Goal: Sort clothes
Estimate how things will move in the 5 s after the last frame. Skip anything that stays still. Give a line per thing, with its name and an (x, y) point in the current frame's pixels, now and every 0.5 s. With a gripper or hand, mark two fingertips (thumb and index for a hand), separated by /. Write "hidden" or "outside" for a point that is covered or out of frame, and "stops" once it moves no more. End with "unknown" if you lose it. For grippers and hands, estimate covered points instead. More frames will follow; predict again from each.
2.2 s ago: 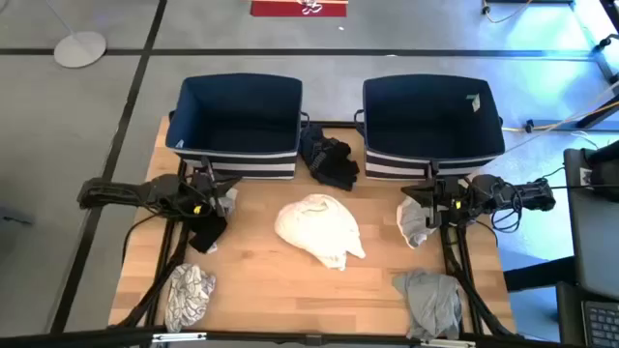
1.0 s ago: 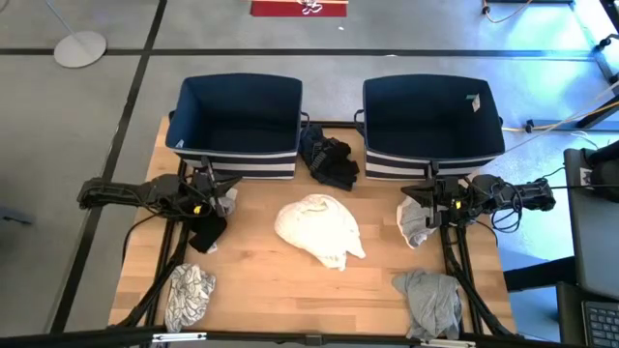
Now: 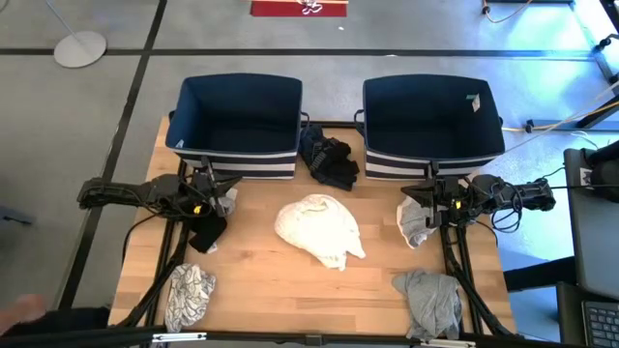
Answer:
hand on the right: (39, 296)/(45, 304) (68, 292)/(73, 301) (83, 169)/(89, 176) (111, 111)/(121, 121) (83, 180)/(92, 190) (50, 267)/(54, 277) outside outside outside outside outside
robot's left gripper: (242, 177)/(242, 177) (242, 176)/(242, 176) (241, 184)/(241, 184) (250, 182)/(250, 182) (276, 181)/(276, 181) (292, 182)/(293, 186) (291, 174)/(294, 193) (300, 187)/(302, 207) (301, 205)/(301, 223) (304, 213)/(303, 231) (309, 210)/(308, 227)

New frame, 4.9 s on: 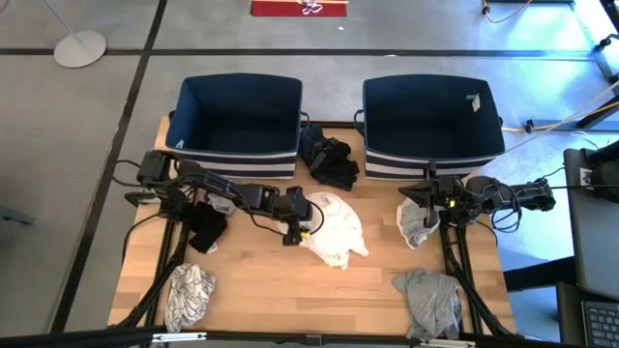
white garment: (324, 228) (327, 223) (327, 223) (321, 218) (312, 201) (303, 171) (281, 130) (249, 90) (239, 91) (238, 110) (241, 124)
robot's left gripper: (308, 210)/(308, 227) (307, 218)/(307, 229) (308, 222)/(308, 226) (309, 212)/(309, 216) (304, 190)/(304, 194) (283, 150)/(284, 155) (245, 103)/(248, 108) (209, 61)/(214, 64) (216, 66)/(220, 69) (227, 94)/(231, 97) (234, 102)/(241, 108)

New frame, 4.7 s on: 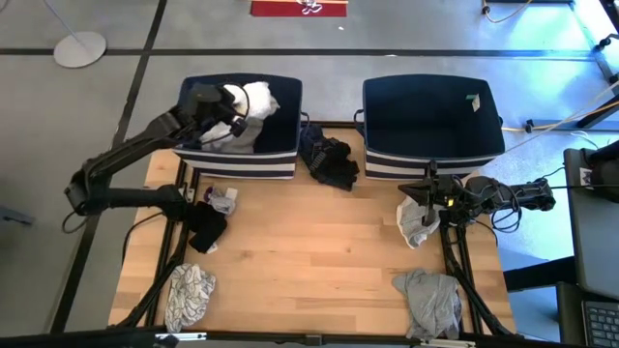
white garment: (238, 116) (244, 130) (244, 133) stops
robot's left gripper: (231, 99)/(235, 102) (231, 102)/(242, 110) (231, 95)/(243, 105) (249, 112)/(258, 126) (258, 161)/(261, 178) (242, 184)/(248, 198) (230, 198)/(239, 209) (216, 203)/(227, 211) (217, 198)/(227, 206) (221, 201)/(230, 209) (236, 209)/(237, 210)

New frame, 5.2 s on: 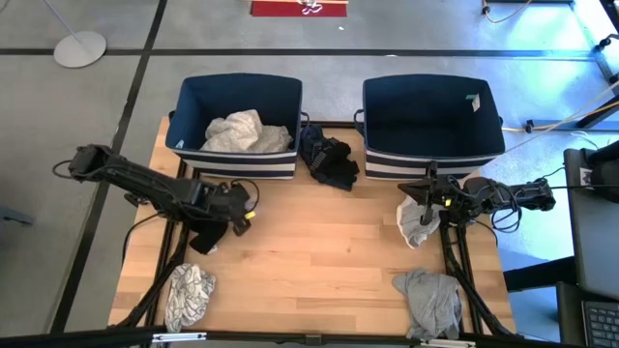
grey and purple sock: (242, 204) (271, 203) (275, 161) (256, 113) (242, 98) (242, 110) (246, 128) (248, 134) stops
robot's left gripper: (249, 210)/(250, 211) (272, 208)/(272, 209) (273, 166)/(274, 168) (257, 115)/(259, 117) (238, 101)/(240, 103) (234, 110)/(240, 115) (229, 112)/(239, 122) (238, 122)/(247, 134) (254, 161)/(258, 176) (258, 203)/(260, 218) (249, 248)/(253, 262)

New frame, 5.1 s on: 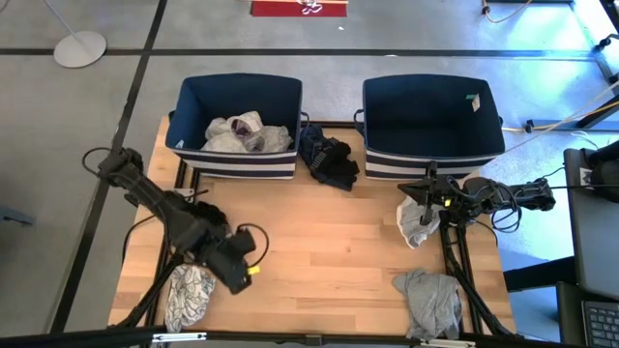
patterned white cloth: (189, 296) (189, 296) (189, 296) (189, 296) (189, 296) (204, 291) (230, 284) (256, 276) (258, 218) (254, 147) (249, 91)
robot's left gripper: (243, 257)/(249, 270) (210, 287)/(221, 296) (188, 295)/(201, 303) (193, 292)/(204, 302) (191, 294)/(203, 302) (196, 297)/(200, 300) (217, 295)/(220, 299) (259, 279)/(260, 284) (289, 221)/(289, 226) (276, 147)/(278, 153) (240, 75)/(244, 80)

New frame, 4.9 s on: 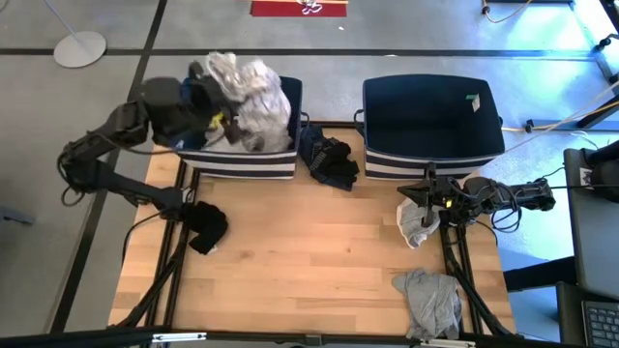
patterned white cloth: (251, 91) (241, 91) (241, 97) (253, 114) (256, 118) stops
hand on the right: outside outside outside outside outside (99, 7)/(115, 7) (120, 27)/(126, 39) outside outside outside outside
robot's left gripper: (247, 84)/(250, 89) (238, 84)/(241, 88) (237, 100)/(244, 107) (237, 96)/(248, 106) (263, 106)/(271, 120) (267, 111)/(274, 125) stops
robot's right gripper: (399, 189)/(399, 189) (399, 189)/(399, 188) (399, 189)/(399, 188) (399, 189)/(399, 188) (402, 185)/(402, 184) (397, 186)/(397, 185) (401, 188)/(401, 188) (413, 204)/(413, 203) (415, 222)/(420, 205) (412, 227)/(415, 209) (408, 217)/(409, 214)

